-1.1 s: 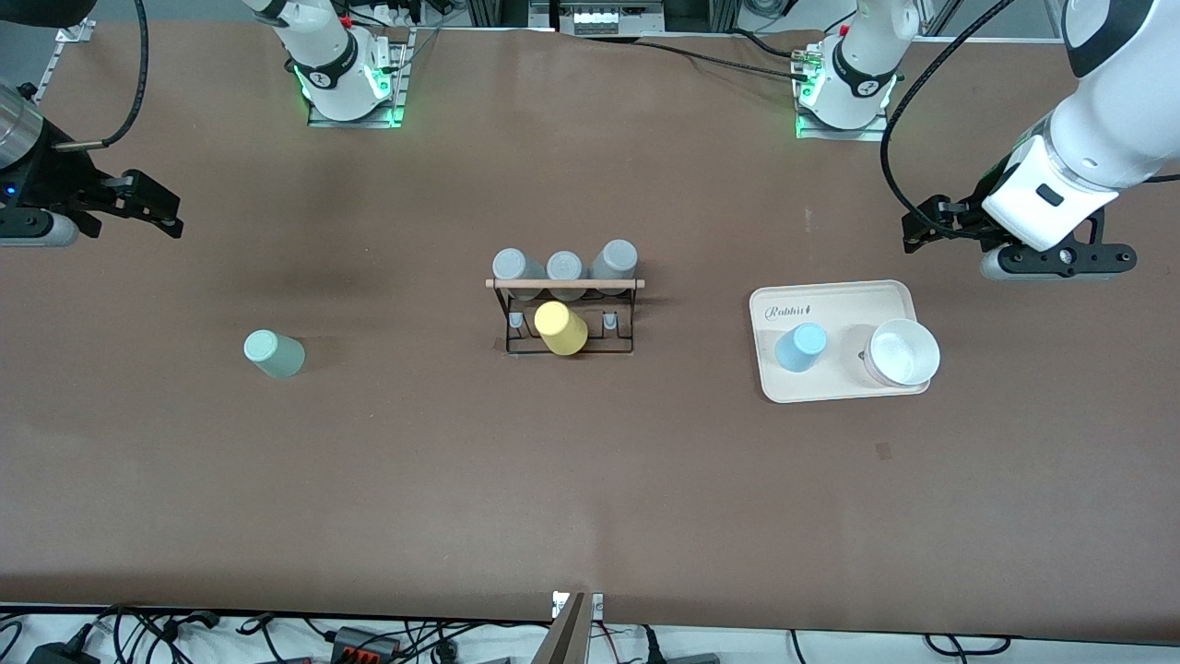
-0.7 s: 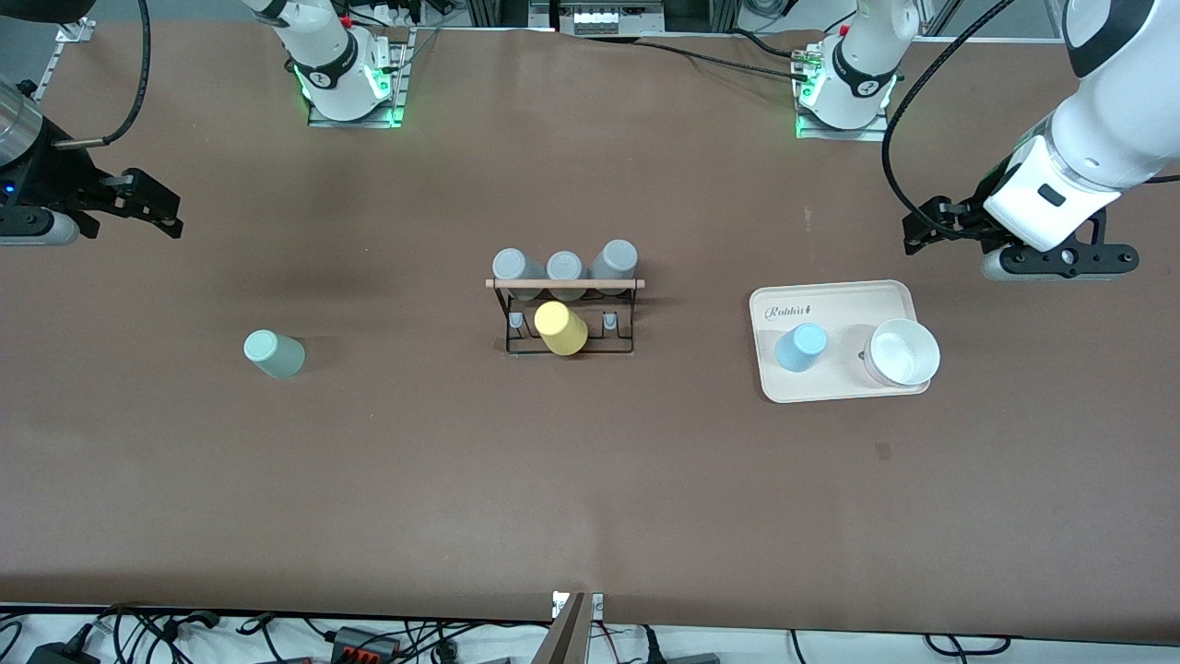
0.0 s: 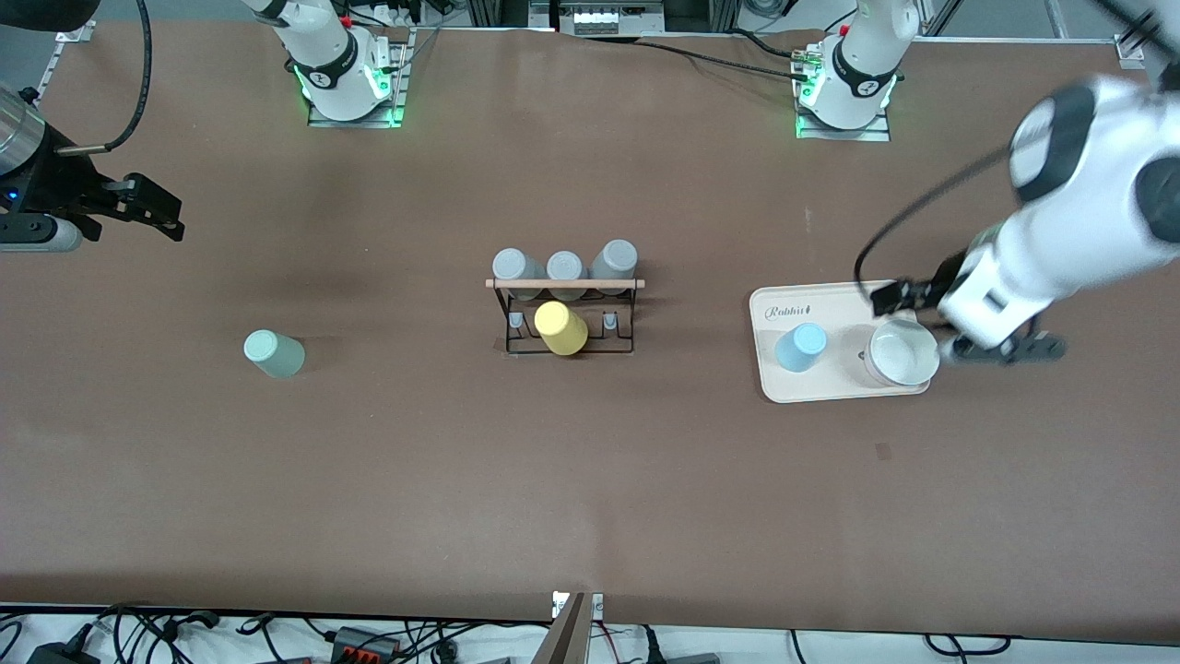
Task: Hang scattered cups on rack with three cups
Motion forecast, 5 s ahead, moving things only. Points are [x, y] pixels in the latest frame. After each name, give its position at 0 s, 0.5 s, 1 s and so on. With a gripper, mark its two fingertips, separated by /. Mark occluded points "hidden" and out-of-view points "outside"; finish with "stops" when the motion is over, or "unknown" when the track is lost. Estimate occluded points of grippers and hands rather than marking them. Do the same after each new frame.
light blue cup: [800, 347] [800, 347] [800, 347] [800, 347] [800, 347] [790, 346] [761, 344] [722, 338] [672, 330] [623, 321] [611, 321]
robot's left gripper: [876, 311]/[937, 310] [805, 350]/[857, 353] [793, 350]/[845, 354] [788, 348]/[838, 352] [784, 345]/[831, 346] [789, 345]/[822, 345] [769, 342]/[805, 340] [687, 338]/[720, 322] [617, 334]/[649, 316] [606, 323]/[638, 308] [596, 321]/[630, 309]
robot's right gripper: [101, 234]/[177, 234] [101, 234]/[177, 234] [101, 234]/[177, 234] [102, 235]/[177, 236] [102, 235]/[177, 236] [102, 235]/[177, 236] [102, 235]/[178, 236] [117, 252]/[188, 254] [167, 323]/[227, 324] [214, 349]/[267, 347] [232, 349]/[283, 345]

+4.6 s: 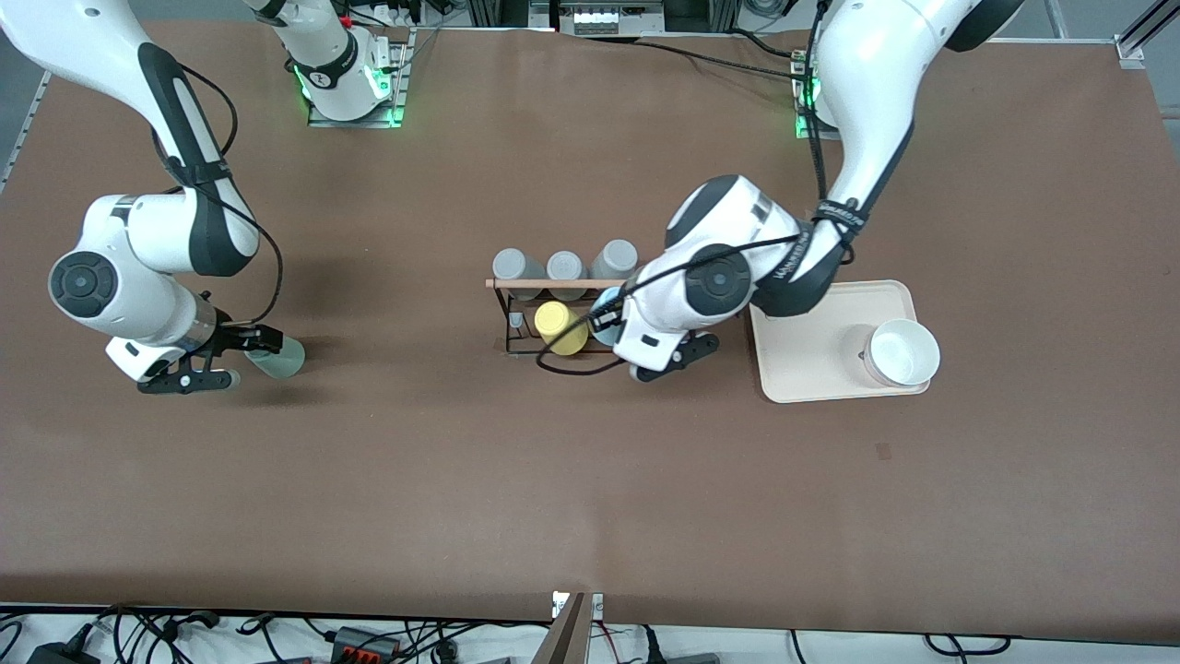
mint green cup: [275, 352] [274, 356] [273, 361] [299, 359] [379, 346] [443, 336] [502, 326] [517, 326] stops
robot's left gripper: [600, 318]/[633, 303] [598, 326]/[635, 312] [702, 358]/[760, 343] [849, 331]/[918, 323] [858, 297]/[930, 293] [880, 284]/[952, 280] [874, 268]/[941, 263] [876, 264]/[944, 259] [877, 264]/[945, 259] [885, 264]/[955, 259] [888, 264]/[958, 259]
robot's right gripper: [220, 350]/[273, 348] [230, 349]/[281, 345] [239, 350]/[273, 347] [255, 354]/[293, 350] [343, 334]/[382, 337] [441, 319]/[479, 327] [481, 305]/[518, 314] [493, 308]/[528, 316] [494, 311]/[533, 320] [478, 319]/[532, 328] [311, 338]/[371, 352]

